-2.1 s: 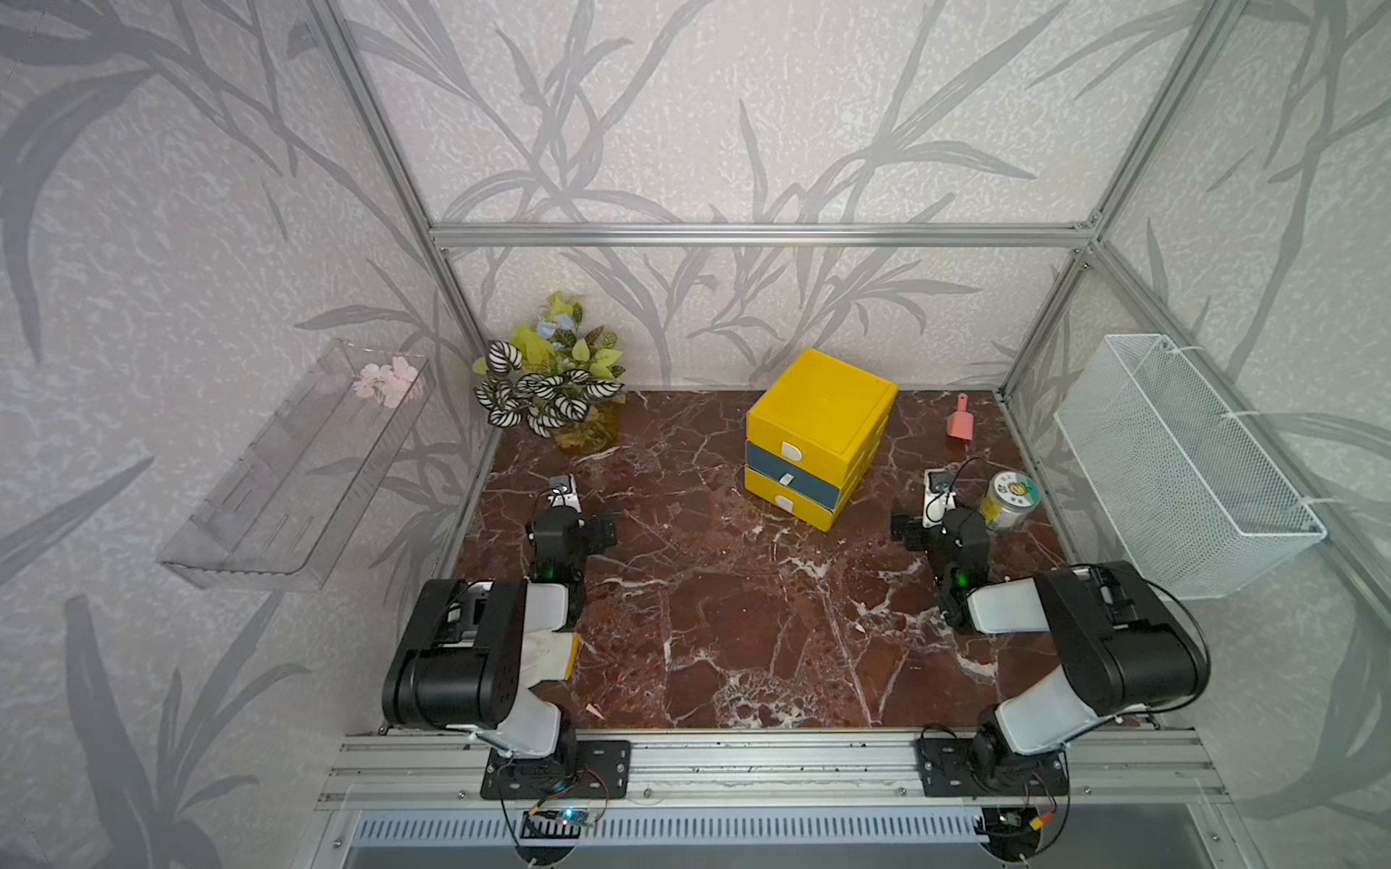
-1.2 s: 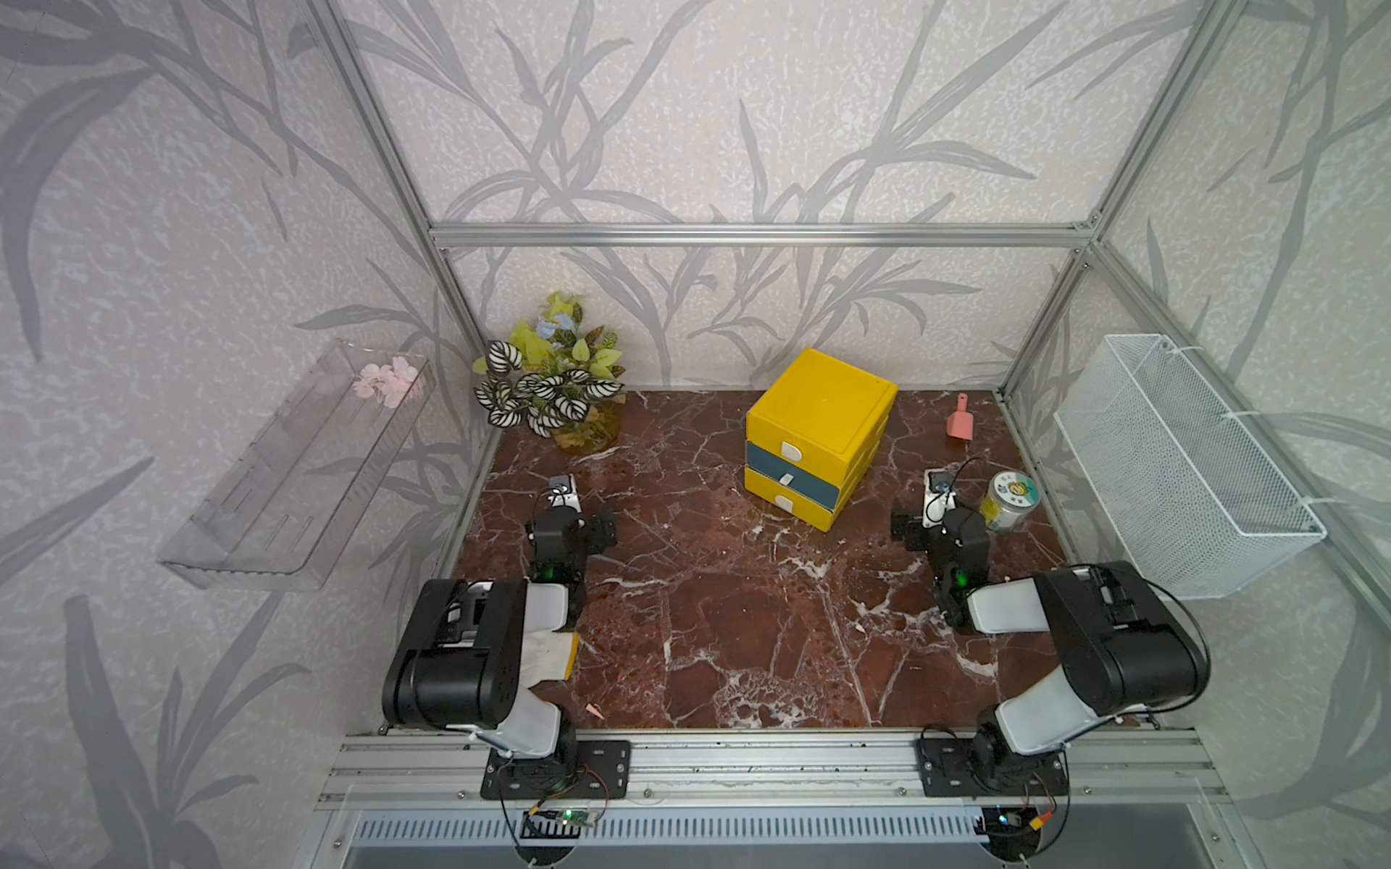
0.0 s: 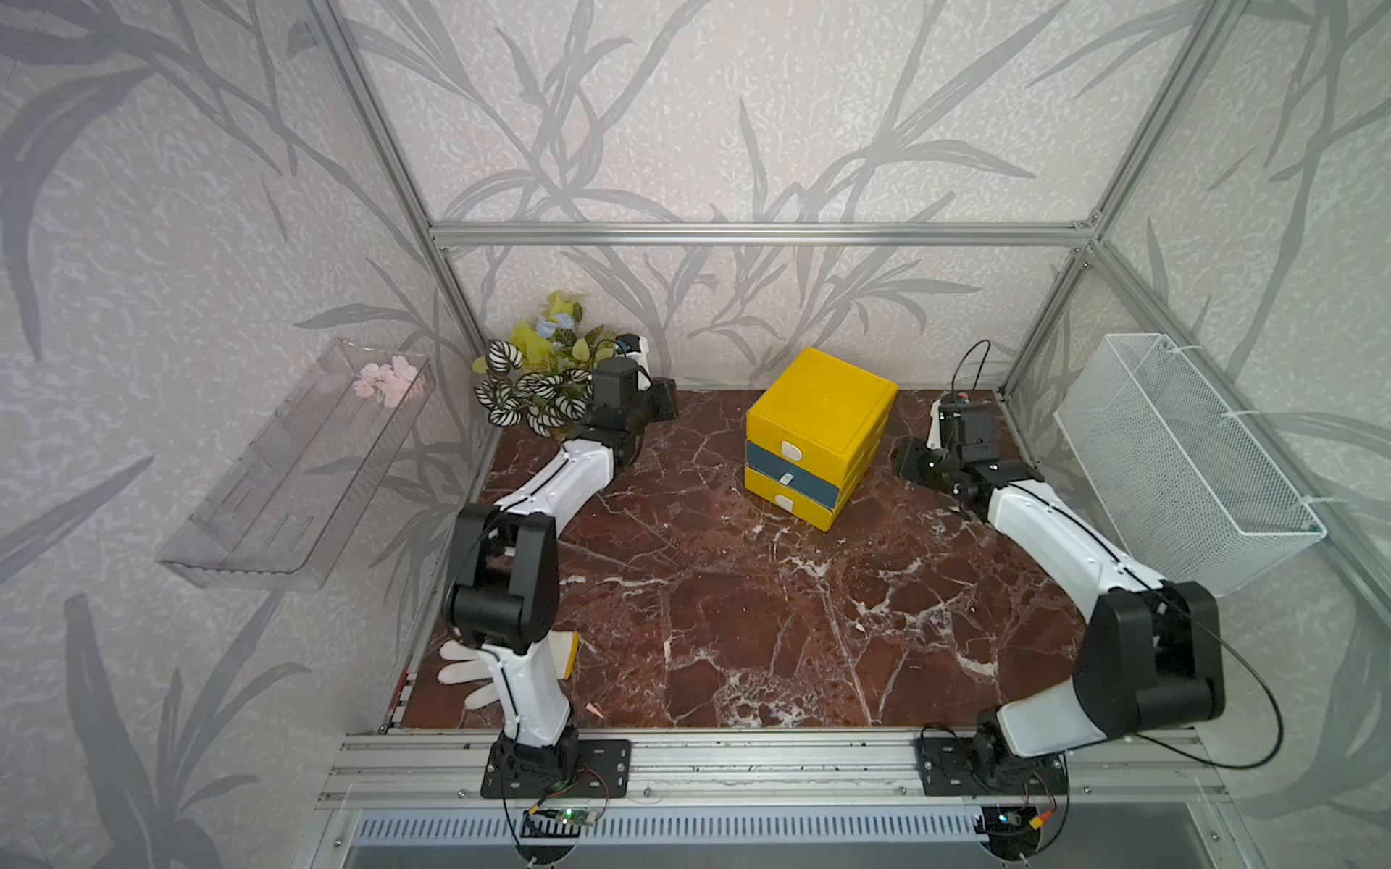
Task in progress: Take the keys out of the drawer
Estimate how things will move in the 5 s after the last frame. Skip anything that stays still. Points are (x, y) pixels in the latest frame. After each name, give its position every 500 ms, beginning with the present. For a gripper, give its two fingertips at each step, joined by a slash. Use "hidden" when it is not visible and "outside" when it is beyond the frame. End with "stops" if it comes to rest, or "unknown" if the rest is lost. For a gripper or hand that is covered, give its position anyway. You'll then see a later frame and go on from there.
robot's left gripper: (663, 386)/(672, 384) (733, 394)/(741, 392) (760, 411)/(768, 410) (754, 430)/(762, 428) (756, 437)/(765, 436) (756, 463)/(766, 464) (745, 453)/(757, 458) (791, 482)/(811, 495) (801, 489)/(823, 502) (809, 479)/(833, 491) (814, 475)/(838, 484)
robot's right gripper: (894, 455)/(921, 464) (869, 462)/(888, 470) (857, 468)/(875, 479) (854, 476)/(876, 486) (859, 482)/(882, 492) (871, 493)/(894, 503) (901, 472)/(931, 484) (907, 426)/(940, 441) (870, 437)/(902, 452) (861, 441)/(890, 456) (862, 449)/(890, 464)

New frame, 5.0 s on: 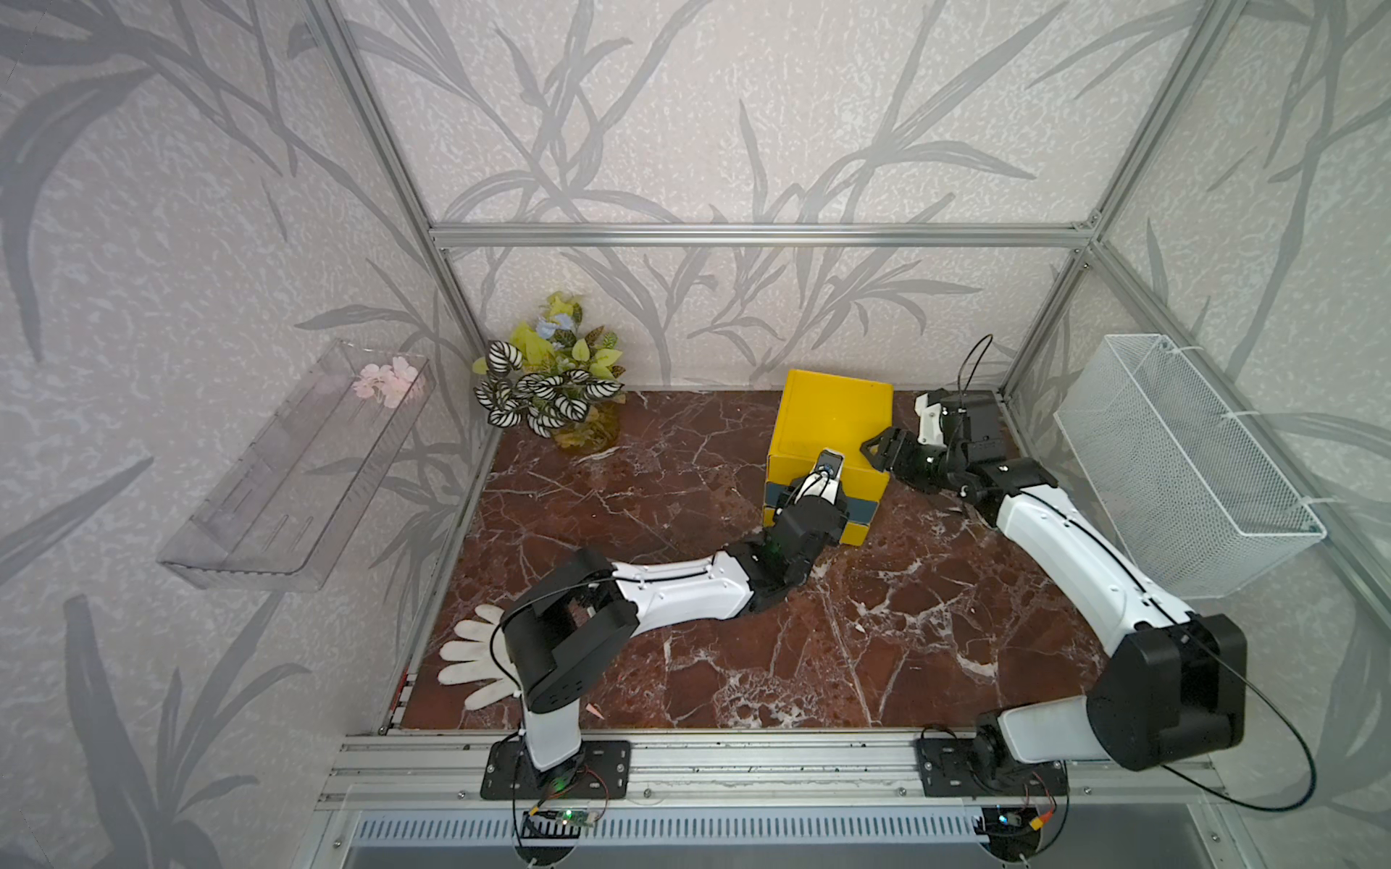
robot's left gripper: (814, 475)/(838, 484) (815, 475)/(836, 481) (818, 479)/(835, 483) (822, 491)/(838, 496) (757, 456)/(780, 458) (748, 363)/(772, 362) (762, 407)/(782, 400) stops
robot's right gripper: (862, 449)/(890, 464) (860, 456)/(887, 471) (861, 456)/(889, 471) (861, 458)/(889, 474) (872, 468)/(904, 480) (842, 496)/(879, 495) (821, 493)/(857, 492) (819, 479)/(855, 482) (818, 475)/(851, 481) (818, 476)/(841, 480) (816, 491)/(839, 494)

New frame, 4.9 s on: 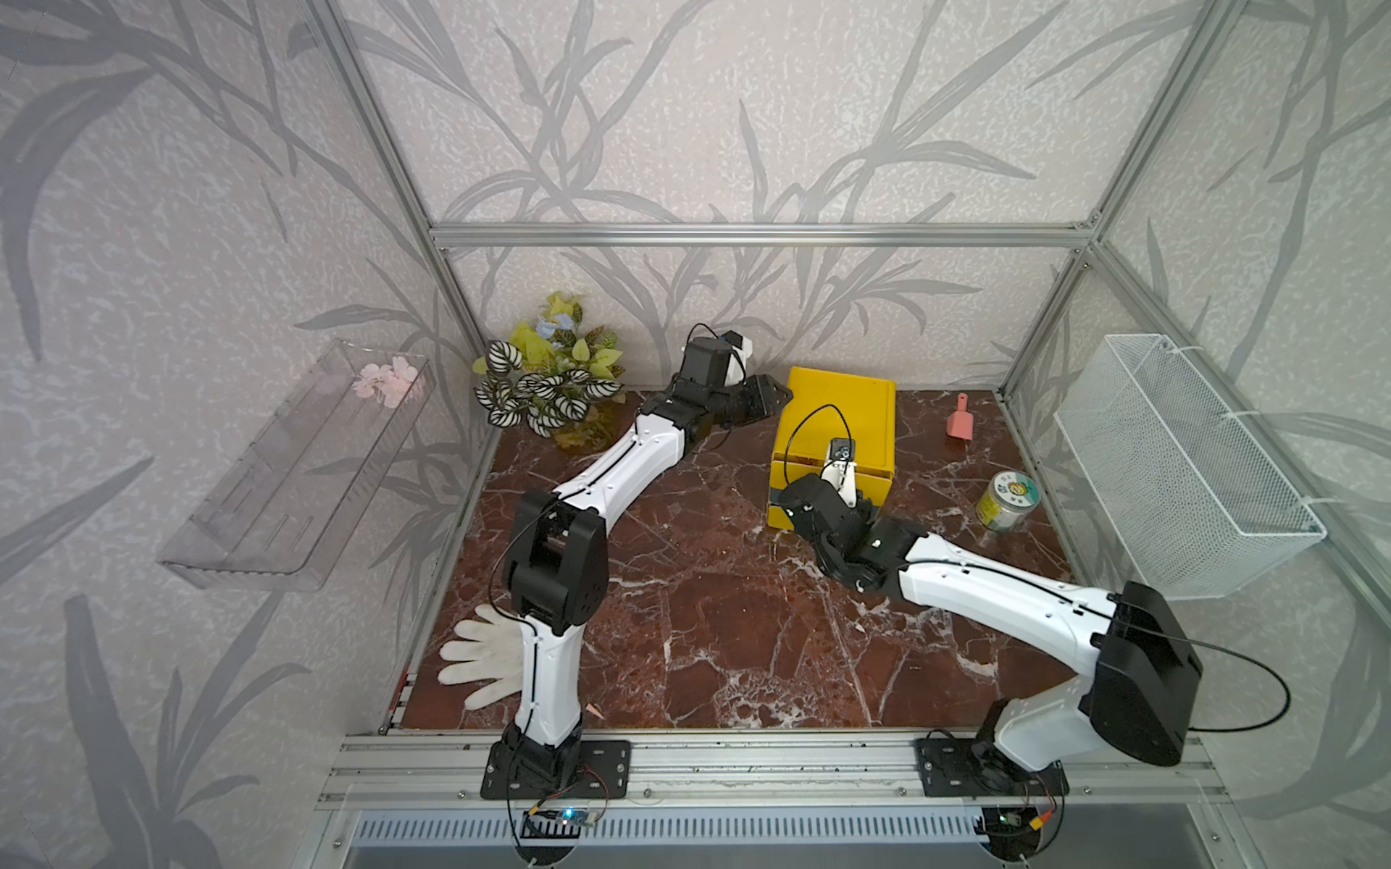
yellow drawer with white pull tab: (832, 445) (830, 484) (830, 502) stops
robot's left gripper: (772, 402)/(792, 395) (772, 400)/(791, 393) (771, 395)/(791, 387) (767, 397)/(788, 390) (736, 362)/(758, 359) (729, 486)/(748, 491) (722, 474)/(743, 486) (733, 465)/(752, 482) stops
robot's right gripper: (815, 486)/(839, 489) (813, 524)/(837, 527) (815, 547)/(841, 549) (812, 554)/(855, 558) (834, 524)/(875, 522) (835, 482)/(864, 481) (810, 471)/(836, 472) (813, 479)/(836, 481) (818, 498)/(838, 499) (822, 507)/(835, 508) (828, 510)/(831, 511)

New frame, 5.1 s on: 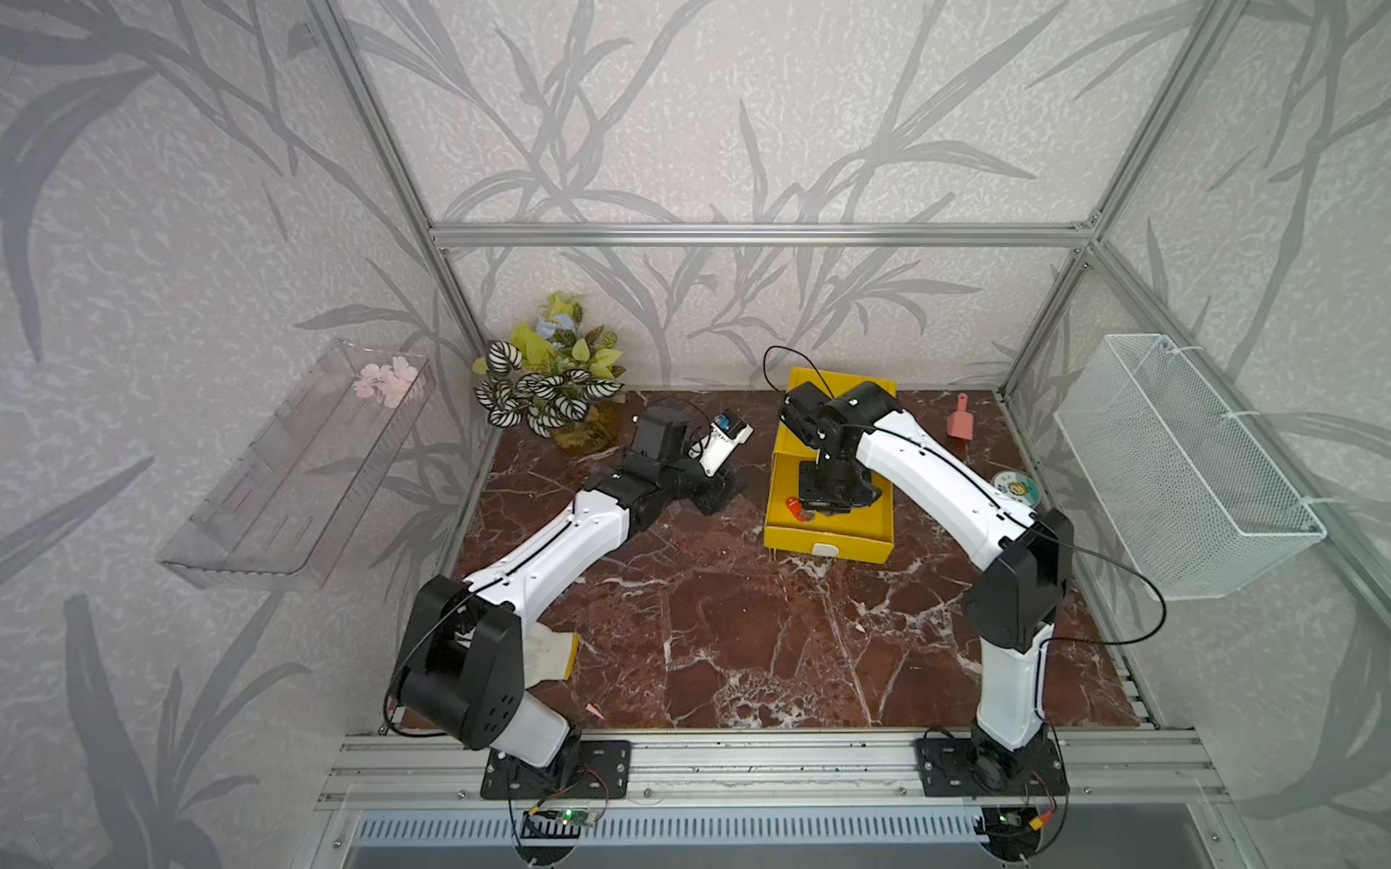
key with pink tag: (832, 500) (823, 495) (853, 502) (930, 535) (933, 579) (910, 572) stops
robot's left gripper: (732, 464)/(749, 483) (735, 433)/(754, 452) (740, 415)/(756, 435) (769, 422)/(781, 446) (789, 440)/(798, 464) (790, 440)/(799, 464) (787, 437)/(797, 461) (765, 433)/(780, 452) (724, 405)/(743, 415) (712, 422)/(730, 430) (715, 425)/(732, 433)
robot's right gripper: (828, 510)/(831, 511) (828, 486)/(830, 486) (840, 477)/(842, 477) (946, 524)/(949, 525) (945, 580)/(947, 581) (921, 588)/(923, 590) (910, 548)/(932, 564) (922, 480)/(942, 493) (814, 429)/(833, 426) (781, 508)/(795, 500) (788, 516)/(803, 507)

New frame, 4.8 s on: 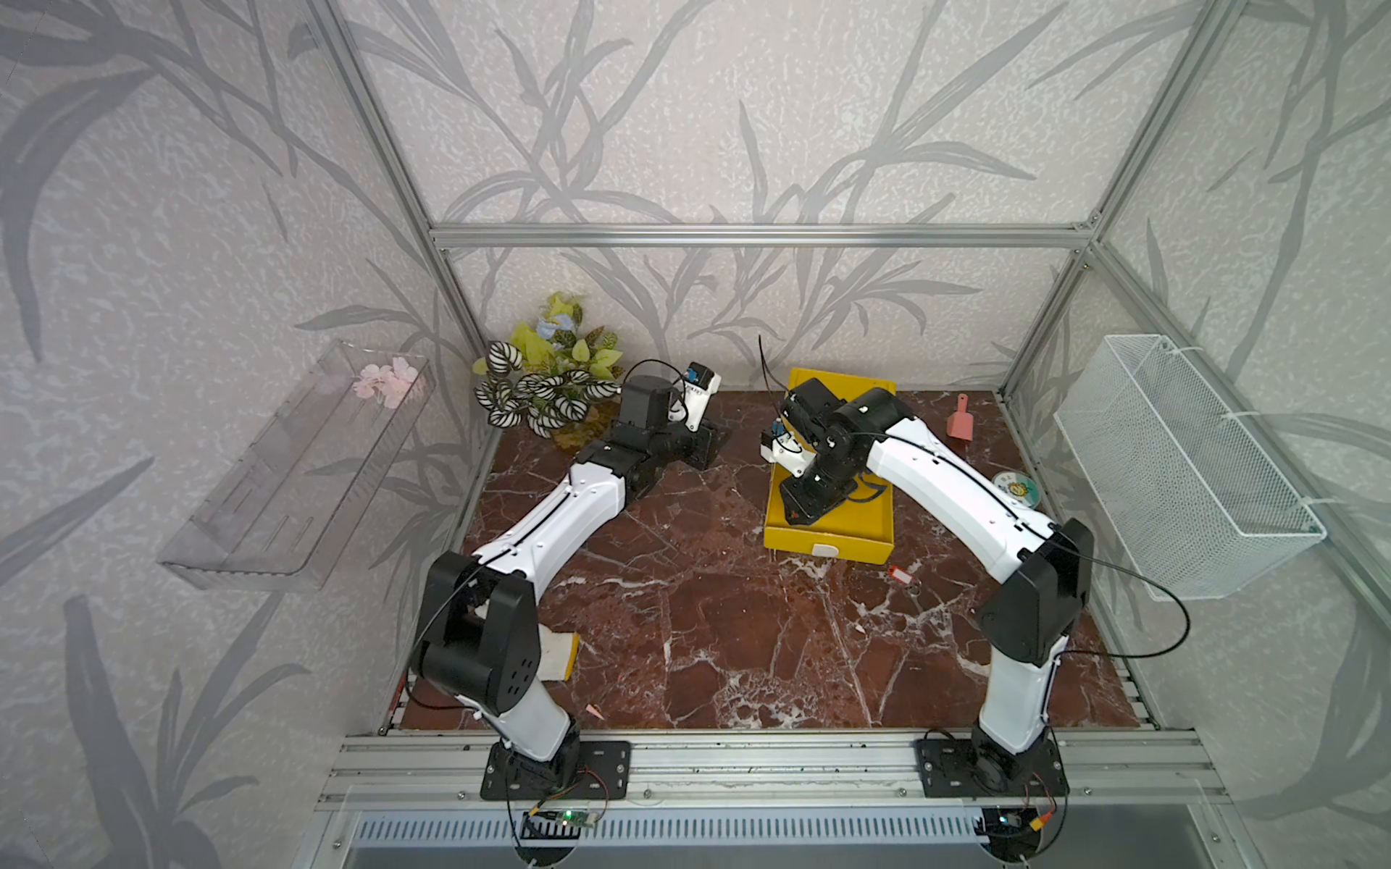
key with red tag: (800, 508) (800, 508) (800, 508) (800, 508) (800, 508) (797, 507) (799, 509) (813, 492) (851, 462) (934, 480) (934, 536)
robot's left gripper: (713, 424)/(731, 433) (718, 424)/(735, 433) (720, 429)/(737, 437) (724, 427)/(741, 436) (724, 428)/(741, 438) (724, 428)/(741, 438) (725, 426)/(741, 435) (728, 405)/(744, 415) (738, 361)/(755, 372) (773, 388)/(789, 404) (796, 399)/(809, 417)
robot's right gripper: (789, 521)/(804, 511) (793, 513)/(808, 502) (800, 514)/(815, 504) (799, 517)/(813, 508) (808, 511)/(812, 509) (812, 508)/(813, 508) (811, 501)/(812, 500) (819, 480)/(820, 479) (856, 422)/(858, 421) (964, 473)/(966, 474) (950, 588)/(952, 589)

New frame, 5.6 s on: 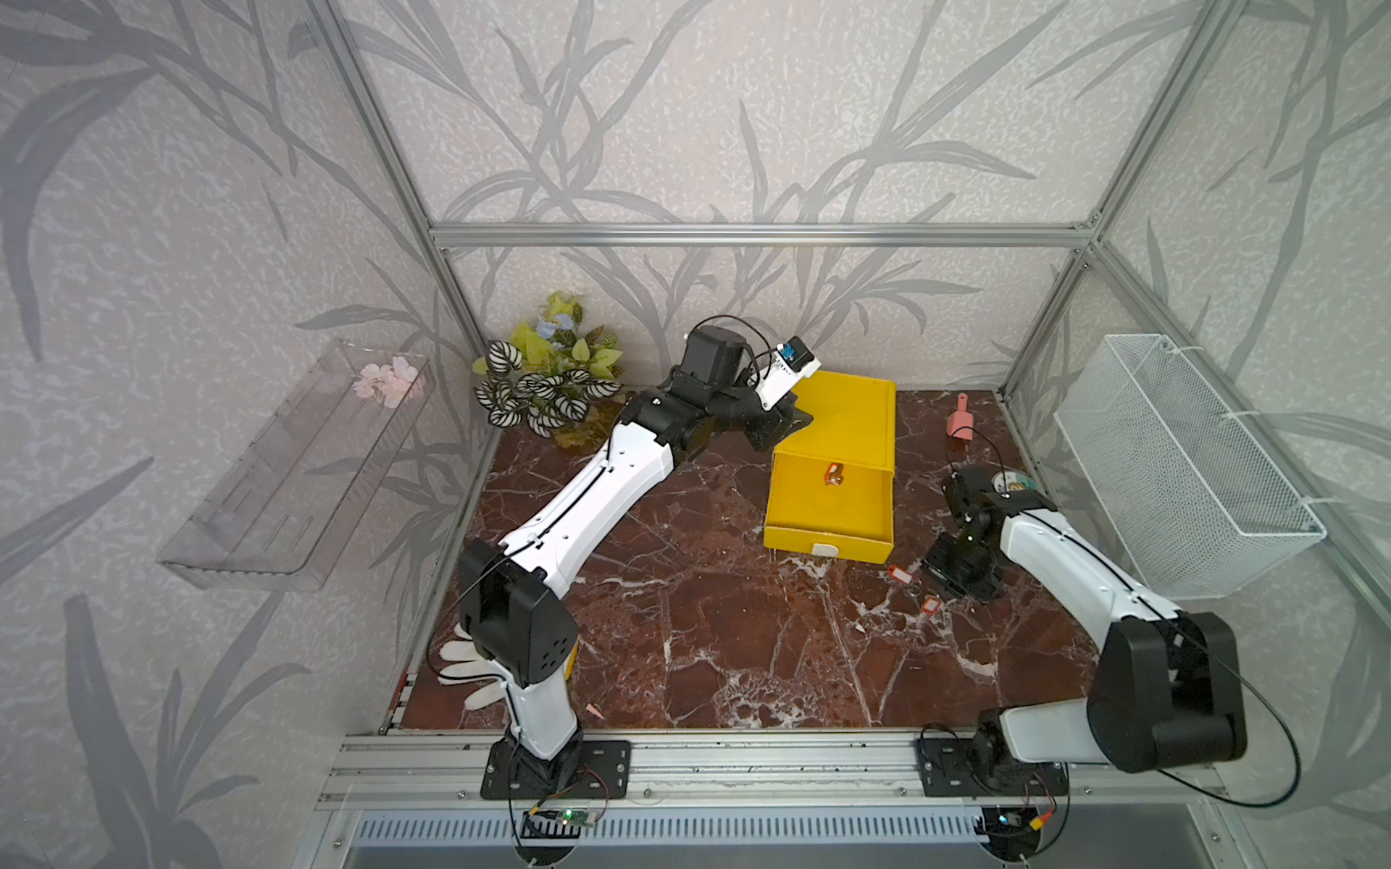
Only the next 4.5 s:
robot's left gripper: (797, 401)/(811, 420) (792, 403)/(806, 423) (740, 375)/(758, 387) (714, 382)/(732, 389) (726, 387)/(744, 393) (734, 395)/(752, 401) stops
robot's right gripper: (942, 591)/(944, 592) (934, 566)/(951, 579) (943, 459)/(961, 471) (855, 443)/(871, 445) (836, 477)/(851, 478) (826, 484)/(842, 484) stops

